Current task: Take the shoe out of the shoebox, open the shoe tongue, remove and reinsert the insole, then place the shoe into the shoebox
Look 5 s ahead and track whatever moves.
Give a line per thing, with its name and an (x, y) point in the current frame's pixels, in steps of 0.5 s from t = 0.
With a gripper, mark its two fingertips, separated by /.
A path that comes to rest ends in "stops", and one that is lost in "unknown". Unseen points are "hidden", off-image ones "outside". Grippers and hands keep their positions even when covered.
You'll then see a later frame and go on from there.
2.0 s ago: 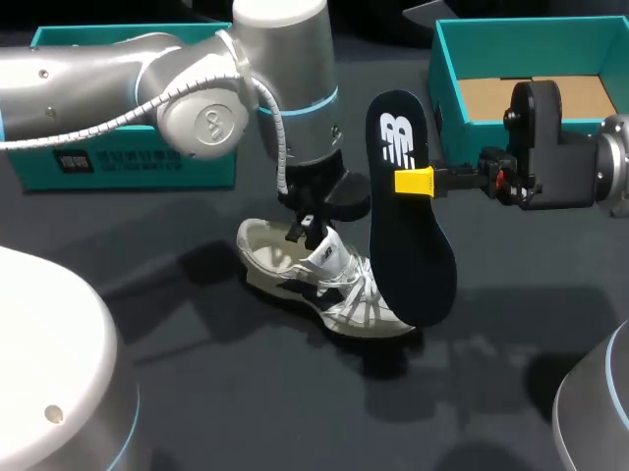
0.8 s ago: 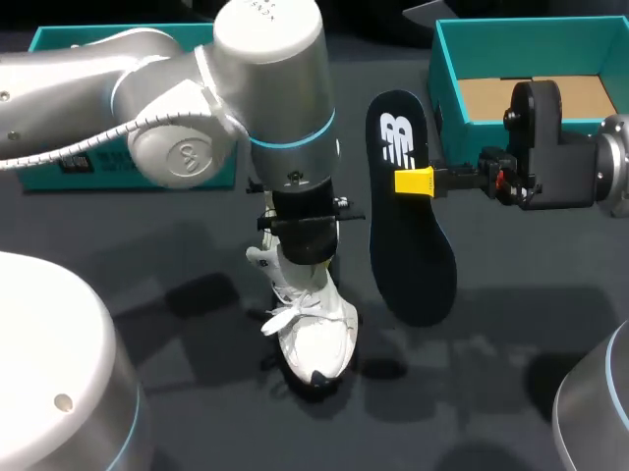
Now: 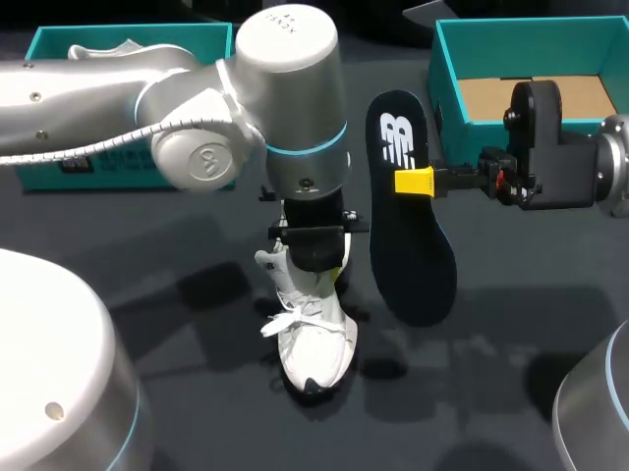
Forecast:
white sneaker: (313, 298) (328, 299) (331, 302) (333, 305) stops
black and blue insole: (407, 213) (407, 213) (407, 213) (407, 213) (407, 213) (407, 213) (407, 213) (410, 206) (419, 175) (410, 157) (396, 146)
robot's left gripper: (328, 276)/(326, 276) (339, 281)/(338, 282) (362, 283)/(342, 283) (390, 229)/(337, 241) (381, 180)/(331, 203) (386, 150)/(347, 184) (390, 137)/(366, 179) (386, 113)/(369, 159) (360, 95)/(351, 144) stops
robot's right gripper: (393, 183)/(393, 182) (393, 183)/(393, 182) (393, 183)/(393, 182) (393, 183)/(393, 182) (393, 183)/(393, 182) (393, 183)/(393, 182) (393, 183)/(393, 182) (395, 179)/(395, 178) (408, 136)/(407, 136) (404, 107)/(404, 108) (388, 103)/(388, 105)

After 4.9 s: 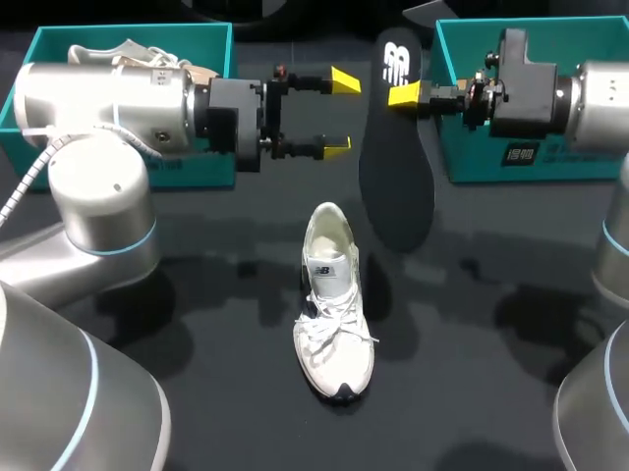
black and blue insole: (396, 147) (395, 140) (391, 136) (385, 136) (380, 136) (373, 139) (357, 143) (330, 151) (324, 135) (314, 118) (309, 105)
robot's left gripper: (358, 92)/(350, 142) (357, 93)/(350, 142) (366, 92)/(359, 142) (379, 105)/(375, 134) (383, 117)/(381, 129) (384, 124)/(383, 127) (358, 130)/(357, 134) (335, 138)/(335, 142) (328, 136)/(328, 140) (322, 134)/(322, 138) (314, 122)/(314, 124)
robot's right gripper: (388, 99)/(389, 101) (385, 91)/(385, 93) (379, 95)/(380, 97) (377, 96)/(377, 99) (374, 96)/(374, 100) (374, 94)/(374, 100) (397, 84)/(393, 122) (408, 82)/(401, 129) stops

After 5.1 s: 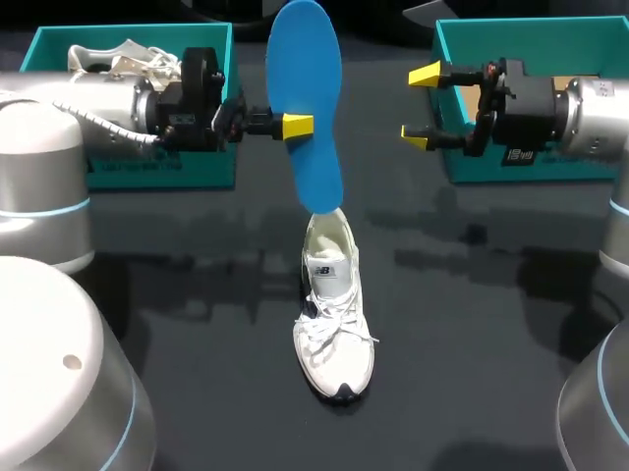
black and blue insole: (308, 102) (304, 118) (307, 135) (318, 148) (330, 161) (337, 169) stops
robot's left gripper: (313, 122)/(313, 124) (308, 129)/(308, 129) (310, 135)/(310, 133) (321, 151)/(322, 148) (333, 161)/(333, 158) (340, 162)/(340, 159) stops
robot's right gripper: (407, 82)/(401, 129) (408, 82)/(401, 129) (408, 82)/(401, 129) (408, 82)/(401, 129) (408, 97)/(411, 141) (402, 90)/(422, 130) (375, 91)/(416, 122) (339, 99)/(394, 119) (303, 102)/(369, 111) (290, 107)/(359, 106) (288, 104)/(357, 102)

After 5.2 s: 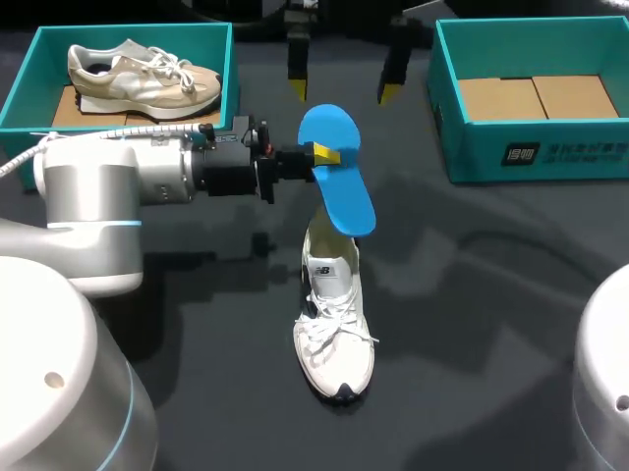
black and blue insole: (337, 169) (337, 169) (337, 169) (337, 169) (336, 166) (330, 153) (325, 140) (319, 126) (313, 110) (312, 102) (306, 101)
robot's left gripper: (340, 162)/(340, 159) (340, 162)/(340, 159) (340, 162)/(340, 159) (340, 162)/(340, 159) (340, 162)/(340, 159) (340, 162)/(340, 159) (336, 153)/(336, 151) (321, 131)/(321, 130) (319, 126)/(319, 127) (314, 128)/(314, 130) (315, 122)/(314, 126)
robot's right gripper: (303, 99)/(372, 102) (345, 75)/(410, 94) (373, 85)/(426, 114) (395, 106)/(432, 144) (407, 115)/(423, 161) (409, 120)/(413, 168) stops

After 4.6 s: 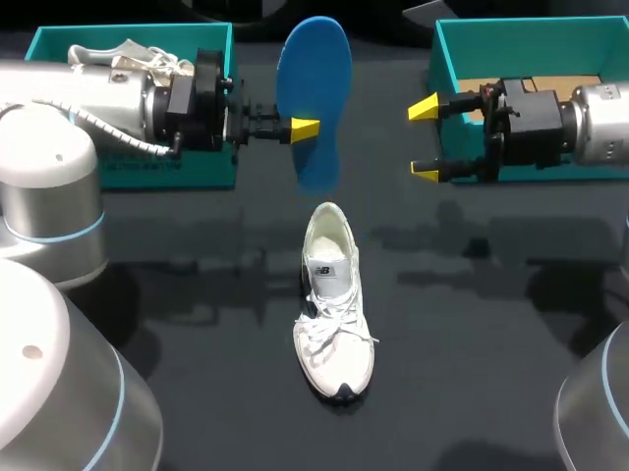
black and blue insole: (314, 98) (304, 101) (313, 118) (313, 131) (318, 143) (330, 150) (337, 151) (341, 155) (348, 157) stops
robot's left gripper: (318, 124)/(318, 127) (311, 123)/(311, 127) (318, 127)/(317, 131) (314, 126)/(314, 130) (318, 127)/(318, 130) (332, 135)/(332, 138) (337, 141)/(337, 143) (338, 140)/(337, 143) (349, 141)/(349, 143) (350, 144)/(350, 147) (349, 147)/(348, 149)
robot's right gripper: (407, 118)/(410, 166) (408, 118)/(411, 165) (408, 118)/(410, 165) (407, 118)/(410, 165) (407, 118)/(410, 165) (402, 122)/(404, 167) (380, 137)/(384, 178) (358, 143)/(360, 186) (339, 163)/(340, 185) (339, 168)/(339, 184) (342, 174)/(341, 179)

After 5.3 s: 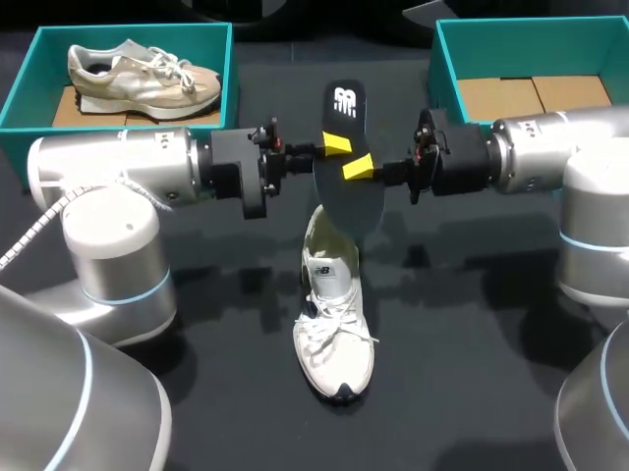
black and blue insole: (348, 164) (358, 164) (362, 160) (366, 155) (372, 147) (353, 137) (348, 144) (344, 150) (339, 155) (333, 159) (335, 162)
robot's left gripper: (349, 150)/(348, 155) (313, 151)/(304, 194) (291, 148)/(278, 200) (282, 154)/(270, 214) (276, 159)/(261, 219) (261, 186)/(251, 239) (270, 191)/(259, 242) (275, 209)/(266, 257) (282, 217)/(274, 263) (288, 225)/(281, 269) (296, 226)/(289, 270)
robot's right gripper: (342, 175)/(342, 177) (353, 176)/(353, 179) (356, 177)/(356, 179) (365, 159)/(365, 161) (367, 159)/(367, 160) (344, 165)/(344, 165) (337, 167)/(337, 168) (334, 182)/(334, 181) (332, 187)/(332, 187) (324, 189)/(324, 188) (326, 191)/(326, 191)

